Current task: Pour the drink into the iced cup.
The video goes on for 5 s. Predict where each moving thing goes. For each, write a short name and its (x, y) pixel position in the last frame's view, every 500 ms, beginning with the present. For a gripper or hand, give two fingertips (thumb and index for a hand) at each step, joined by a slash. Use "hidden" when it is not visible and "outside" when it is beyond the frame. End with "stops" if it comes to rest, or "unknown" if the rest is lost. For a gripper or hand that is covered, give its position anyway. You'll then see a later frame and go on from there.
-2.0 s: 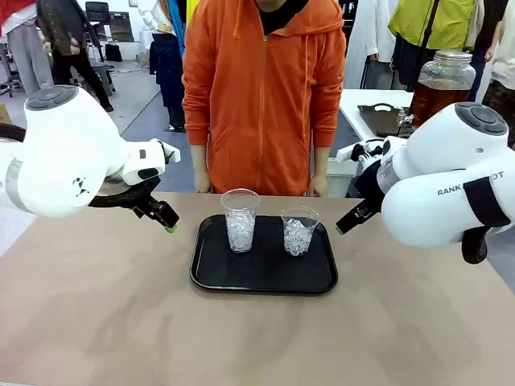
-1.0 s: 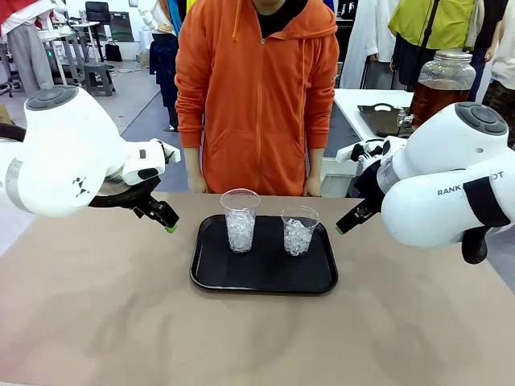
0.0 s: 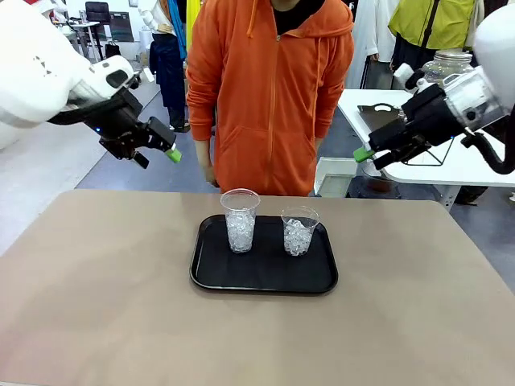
hand on the left: (218, 186)/(214, 186) (218, 190)/(214, 192) (219, 191)/(214, 195) (221, 191)/(216, 195) (222, 191)/(217, 195) (227, 191)/(222, 195) (230, 190)/(225, 195) (232, 189)/(227, 194) (233, 189)/(228, 195) (233, 188)/(227, 194) (224, 190)/(220, 195)
hand on the right: (311, 169)/(311, 176) (314, 188)/(315, 194) (316, 194)/(321, 199) (320, 194)/(324, 199) (320, 194)/(325, 199) (324, 194)/(328, 199) (346, 193)/(351, 198) (359, 158)/(368, 165) (310, 173)/(310, 197) (307, 184)/(308, 211) (305, 179)/(306, 210)
robot's left gripper: (178, 157)/(150, 163) (185, 134)/(165, 152) (185, 137)/(167, 155) (178, 131)/(163, 154) (160, 129)/(156, 161) (173, 150)/(169, 180) (176, 151)/(175, 182) stops
robot's right gripper: (373, 166)/(355, 156) (374, 175)/(366, 149) (369, 179)/(362, 153) (367, 179)/(362, 149) (369, 182)/(370, 147) (363, 192)/(367, 158) stops

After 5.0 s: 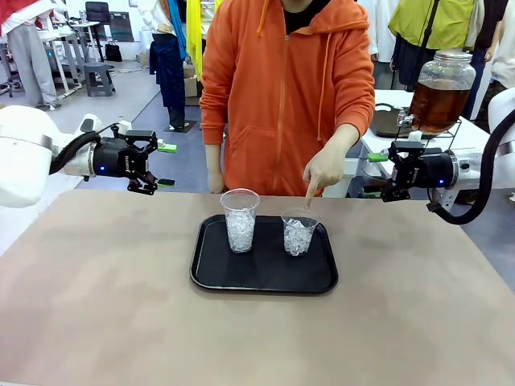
hand on the left: (224, 190)/(220, 195) (216, 191)/(211, 196) (213, 192)/(207, 197) (211, 192)/(205, 198) (210, 192)/(204, 198) (209, 192)/(204, 198) (209, 192)/(204, 198) (209, 192)/(204, 198) (209, 192)/(205, 198) (210, 192)/(205, 198) (214, 192)/(209, 198)
hand on the right: (305, 179)/(306, 210) (302, 183)/(306, 211) (301, 183)/(306, 211) (300, 183)/(305, 211) (300, 183)/(304, 211) (299, 183)/(304, 211) (298, 183)/(302, 211) (297, 184)/(300, 211) (300, 180)/(303, 204) (322, 161)/(323, 170) (318, 184)/(321, 189)
robot's right gripper: (362, 189)/(367, 159) (362, 190)/(369, 177) (362, 191)/(370, 180) (359, 186)/(366, 185) (350, 197)/(354, 214) (339, 210)/(343, 230) (341, 210)/(344, 229) (328, 213)/(334, 233) (321, 219)/(325, 239) (314, 220)/(319, 240) (306, 219)/(311, 240)

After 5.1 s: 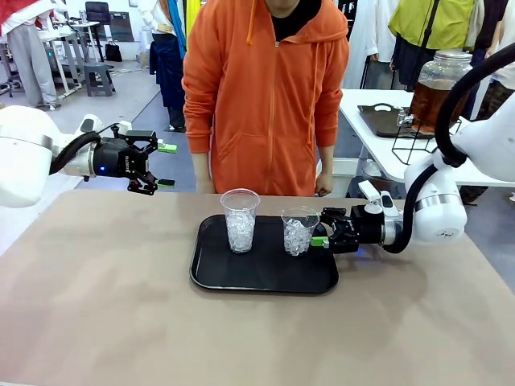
short clear plastic cup with ice: (299, 231) (299, 231) (299, 231) (297, 230) (298, 209) (301, 183) (304, 157) stops
hand on the left: (215, 192)/(210, 198) (223, 191)/(218, 196) (231, 190)/(225, 195) stops
hand on the right: (316, 191)/(319, 195) (321, 192)/(325, 196) (326, 194)/(331, 197) (327, 194)/(332, 197) (327, 194)/(332, 197) (326, 194)/(331, 197) (325, 194)/(330, 197) (313, 169)/(324, 173) (291, 134)/(323, 139) (284, 139)/(328, 144) (284, 144)/(322, 151)
robot's right gripper: (305, 219)/(310, 240) (299, 220)/(304, 240) (294, 222)/(300, 241) (292, 223)/(295, 236) (297, 197)/(299, 208) (301, 151)/(303, 162) stops

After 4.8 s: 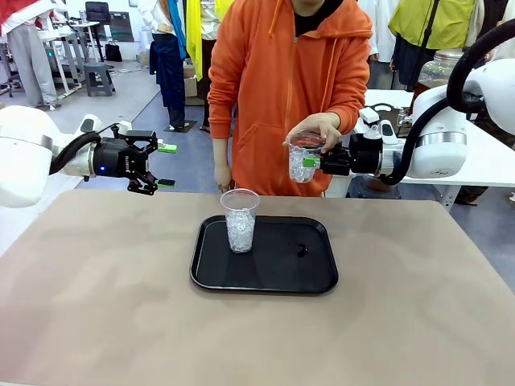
short clear plastic cup with ice: (304, 157) (304, 157) (304, 156) (302, 155) (302, 154) (303, 154) (303, 158) (301, 160) (314, 149) (344, 133) (360, 135)
hand on the left: (232, 187)/(225, 193) (233, 187)/(227, 193) (234, 187)/(228, 193) (231, 187)/(225, 193) (229, 187)/(223, 193) (228, 188)/(222, 193) (225, 188)/(220, 193) (221, 190)/(216, 194) (244, 185)/(240, 193) (356, 132)/(355, 139) (374, 125)/(375, 126)
hand on the right: (284, 144)/(323, 151) (285, 145)/(321, 151) (285, 144)/(320, 151) (284, 142)/(317, 149) (284, 141)/(317, 147) (284, 142)/(318, 147) (283, 145)/(317, 150) (282, 146)/(315, 151) (299, 135)/(327, 142) (335, 120)/(360, 125) (349, 123)/(371, 127)
robot's right gripper: (301, 150)/(302, 161) (301, 150)/(302, 160) (301, 150)/(302, 160) (305, 150)/(307, 164) (321, 157)/(324, 171) (344, 177)/(349, 195) (353, 189)/(360, 208) stops

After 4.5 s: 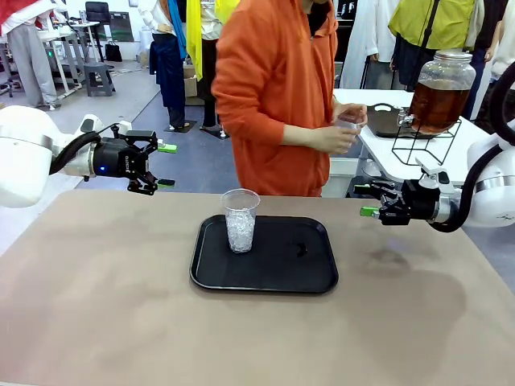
short clear plastic cup with ice: (344, 133) (360, 135) (376, 136) (385, 138) (389, 141) stops
hand on the left: (356, 132)/(355, 139) (374, 125)/(375, 126) (392, 118)/(394, 114) (403, 111)/(405, 105) (408, 105)/(411, 98) (413, 104)/(415, 97) (415, 106)/(418, 99) (415, 106)/(418, 100) (415, 106)/(418, 100) (414, 107)/(415, 98) (409, 110)/(411, 102)
hand on the right: (335, 120)/(360, 125) (349, 123)/(371, 127) (364, 127)/(383, 130) (373, 132)/(391, 131) (379, 137)/(396, 130) stops

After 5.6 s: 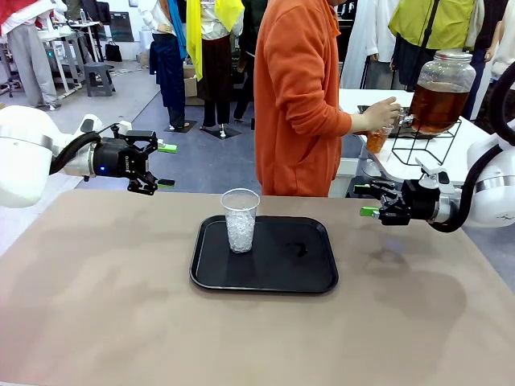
short clear plastic cup with ice: (378, 138) (373, 96) (383, 97) (387, 107) stops
hand on the left: (399, 112)/(396, 99) (366, 137)/(368, 144) (354, 146)/(355, 154) (343, 157)/(341, 165) (330, 180)/(326, 187) (290, 199)/(283, 207) (274, 196)/(268, 203) (244, 191)/(239, 198) (228, 190)/(222, 196) (225, 154)/(225, 168) (235, 169)/(241, 192)
hand on the right: (366, 133)/(385, 128) (371, 92)/(380, 85) (384, 93)/(388, 87) (388, 104)/(389, 98) (380, 103)/(375, 95) outside outside (330, 182)/(332, 186) (326, 191)/(331, 194) (333, 194)/(338, 196) (336, 194)/(342, 196)

